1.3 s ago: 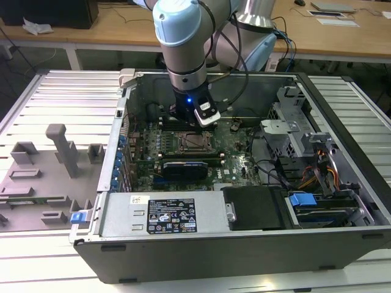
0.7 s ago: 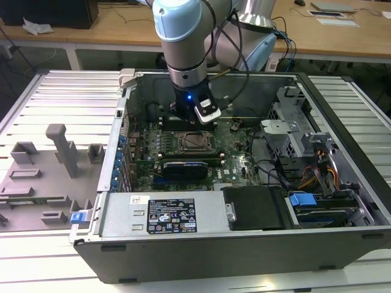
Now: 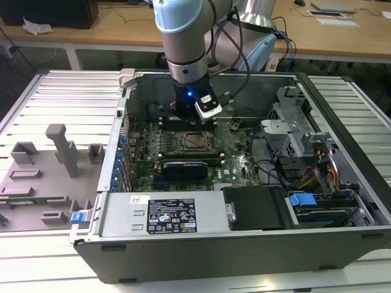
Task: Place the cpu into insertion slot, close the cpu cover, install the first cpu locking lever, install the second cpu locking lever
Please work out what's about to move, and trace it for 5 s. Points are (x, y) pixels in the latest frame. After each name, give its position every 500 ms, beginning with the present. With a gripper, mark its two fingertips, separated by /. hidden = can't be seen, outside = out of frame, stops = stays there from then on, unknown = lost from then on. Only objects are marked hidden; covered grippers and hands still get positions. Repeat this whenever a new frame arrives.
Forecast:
gripper: (200, 129)/(200, 129) (200, 130)/(200, 130) (201, 128)/(201, 128) (201, 128)/(201, 128) (196, 129)/(196, 129) (193, 130)/(192, 130) (192, 132)/(192, 132) (193, 134)/(193, 134) (195, 135)/(195, 135) (195, 136)/(195, 136) (196, 130)/(195, 130)

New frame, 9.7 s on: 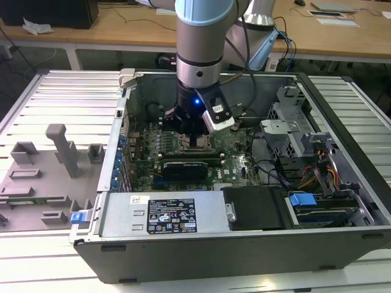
gripper: (194, 144)/(193, 144) (192, 145)/(191, 145) (190, 145)/(190, 145) (188, 144)/(188, 144) (188, 146)/(188, 146) (187, 148)/(186, 148) (184, 149)/(184, 149) (183, 150)/(182, 150) (181, 150)/(181, 150) stops

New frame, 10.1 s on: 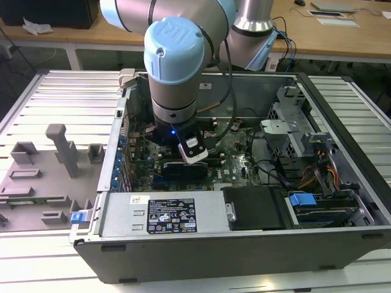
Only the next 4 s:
gripper: (176, 151)/(175, 151) (176, 150)/(176, 150) (176, 148)/(175, 148) (176, 148)/(175, 148) (176, 149)/(175, 149) (176, 148)/(175, 148) (176, 143)/(176, 143) (176, 137)/(176, 137) (177, 138)/(177, 138)

